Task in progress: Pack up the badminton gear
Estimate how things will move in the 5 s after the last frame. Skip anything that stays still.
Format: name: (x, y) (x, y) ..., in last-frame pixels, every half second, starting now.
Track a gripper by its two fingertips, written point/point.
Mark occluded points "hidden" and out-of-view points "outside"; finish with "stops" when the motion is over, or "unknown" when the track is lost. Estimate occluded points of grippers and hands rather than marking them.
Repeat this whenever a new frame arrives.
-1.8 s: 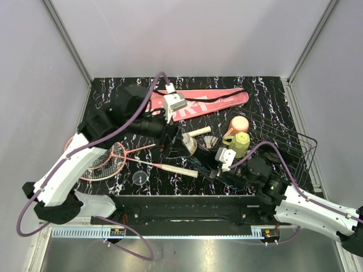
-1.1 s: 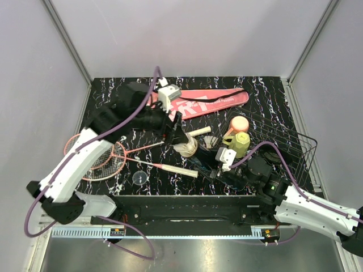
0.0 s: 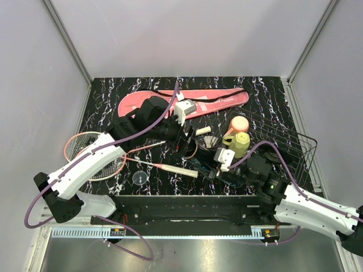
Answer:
black shuttlecock tube: (217, 165) (220, 164) (227, 162) (230, 162) (229, 162) (228, 162) (223, 162) (209, 160) (203, 159) stops
white shuttlecock: hidden (196, 141) (210, 135) (217, 134) (214, 135) (214, 135) (202, 135) (178, 141) (171, 143) hidden hidden
white shuttlecock: (210, 144) (210, 144) (210, 144) (210, 144) (210, 144) (204, 144) (185, 116) (158, 111) (163, 129) (171, 135) (174, 137)
robot's left gripper: (188, 141)/(200, 153) (163, 116)/(178, 130) (177, 126)/(188, 124) (207, 121)/(211, 122) (212, 135)/(215, 137) (209, 143)/(210, 143) (193, 113)/(193, 113) (149, 107)/(149, 107) (166, 129)/(166, 130) (169, 134)/(178, 146) (156, 120)/(171, 131)
robot's right gripper: (194, 166)/(201, 150) (197, 163)/(205, 147) (208, 153)/(220, 140) (212, 155)/(223, 141) (209, 156)/(220, 142) (209, 157)/(220, 143) (205, 157)/(215, 144) (186, 160)/(193, 145) (182, 159)/(188, 144) (182, 158)/(189, 143) (184, 158)/(192, 143)

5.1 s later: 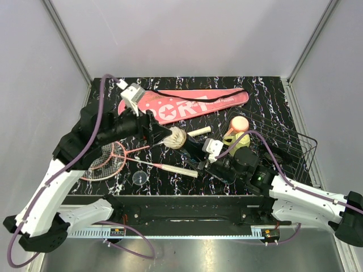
black shuttlecock tube: (205, 159) (206, 159) (205, 160) (206, 159) (208, 158) (208, 158) (207, 158) (206, 160) (205, 161) (205, 165) (207, 169)
white shuttlecock: (175, 138) hidden hidden (181, 142) (186, 141) (187, 141) (184, 141) (177, 143) (175, 144) hidden hidden
clear plastic tube lid: (140, 178) (140, 178) (140, 178) (140, 178) (140, 178) (140, 178) (143, 166) (159, 130) (173, 143) (174, 152) (175, 162)
robot's left gripper: (160, 123)/(172, 131) (187, 140)/(195, 149) (177, 135)/(189, 146) (127, 129)/(148, 127) (136, 177)/(151, 171) (145, 176)/(151, 173) (148, 165)/(148, 165) (163, 130)/(163, 130) (174, 148)/(174, 148) (176, 160)/(176, 160) (177, 169)/(177, 169)
robot's right gripper: (185, 158)/(192, 143) (185, 160)/(192, 144) (186, 161)/(192, 145) (186, 159)/(194, 143) (189, 158)/(198, 142) (190, 158)/(198, 143) (190, 158)/(198, 143) (186, 161)/(193, 145) (185, 163)/(191, 147) (186, 169)/(190, 152) (187, 175)/(190, 157)

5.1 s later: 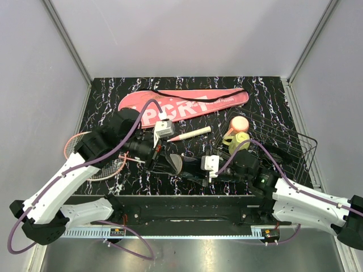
black shuttlecock tube: (207, 171) (209, 172) (209, 172) (208, 172) (204, 168) (197, 160) (196, 147) (196, 146) (179, 134) (144, 109) (129, 88)
clear plastic tube lid: (176, 164) (178, 171) (178, 172) (177, 172) (179, 156) (186, 127) (199, 100) (207, 96) (186, 83) (121, 81) hidden
robot's left gripper: (178, 173)/(178, 173) (181, 179)/(181, 179) (184, 185)/(183, 187) (184, 184)/(182, 189) (173, 144)/(181, 163) (116, 126)/(135, 130) (172, 146)/(185, 157) (193, 153)/(200, 163) (178, 137)/(187, 138) (137, 118)/(140, 106) (130, 81)/(126, 70)
robot's right gripper: (188, 177)/(190, 159) (189, 181)/(190, 163) (190, 185)/(189, 167) (189, 184)/(188, 166) (184, 170)/(189, 152) (182, 155)/(190, 142) (183, 130)/(194, 124) (186, 129)/(196, 124) (195, 128)/(212, 122) (202, 139)/(221, 130) (203, 145)/(221, 136)

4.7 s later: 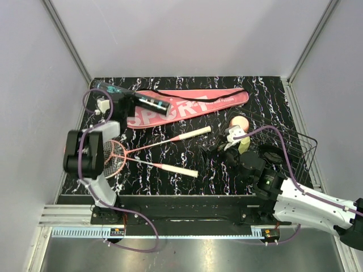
black shuttlecock tube: (132, 98) (126, 79) stops
pink racket bag: (177, 107) (177, 107) (177, 107) (177, 107) (177, 107) (177, 107) (177, 107) (177, 107) (177, 107) (177, 109) (177, 115)
robot's left gripper: (133, 105)/(133, 92) (128, 87)/(124, 74) (127, 90)/(122, 76) (127, 94)/(127, 79) (123, 95)/(135, 85) (126, 101)/(138, 92) (130, 102)/(141, 93) (131, 105)/(141, 95) (131, 105)/(141, 95) (122, 122)/(128, 107) (113, 112)/(123, 102)
robot's right gripper: (199, 145)/(217, 135) (204, 145)/(223, 136) (200, 148)/(218, 139) (182, 150)/(199, 142) (172, 111)/(189, 113) (173, 99)/(189, 98) (171, 105)/(183, 96) (166, 100)/(172, 96) (168, 99)/(177, 95) (167, 104)/(177, 104) (168, 111)/(178, 110)

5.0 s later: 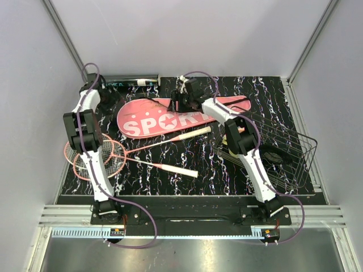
pink racket bag: (178, 115) (186, 114) (185, 108) (190, 104) stops
robot's left gripper: (114, 113)/(124, 103) (128, 111)/(129, 111) (127, 96)/(127, 96) (136, 91)/(136, 91) (139, 89)/(139, 89) (142, 90)/(142, 90) (142, 91)/(142, 91) (142, 92)/(142, 92) (142, 91)/(142, 91) stops
robot's right gripper: (168, 111)/(179, 110) (172, 109)/(183, 110) (175, 97)/(189, 101) (186, 87)/(199, 98) (190, 81)/(202, 92) (189, 82)/(199, 94) (188, 84)/(189, 88) (188, 86)/(188, 86) (178, 78)/(186, 80) (182, 99)/(191, 92) (181, 92)/(187, 89)

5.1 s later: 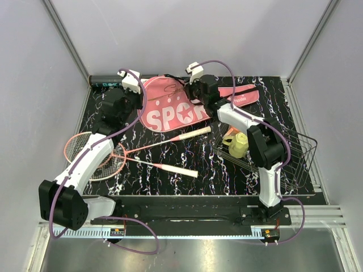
pink racket bag: (191, 103) (190, 102) (185, 96) (182, 94) (180, 90) (175, 79) (179, 79) (179, 80) (178, 70) (179, 54) (180, 57)
robot's left gripper: (144, 90)/(144, 90) (134, 88)/(142, 89) (133, 85)/(148, 84) (143, 90)/(158, 86) (142, 85)/(144, 84) (136, 76)/(137, 76) (138, 77)/(138, 77) (138, 80)/(138, 81) (126, 67)/(129, 69) (99, 61)/(115, 58) (153, 77)/(164, 79)
robot's right gripper: (183, 88)/(186, 87) (183, 79)/(183, 79) (176, 53)/(176, 53) (171, 42)/(171, 42) (166, 50)/(166, 50) (173, 60)/(175, 58) (190, 65)/(200, 49) (193, 69)/(201, 48) (189, 62)/(189, 62) (201, 35)/(201, 35) (179, 34)/(179, 34)

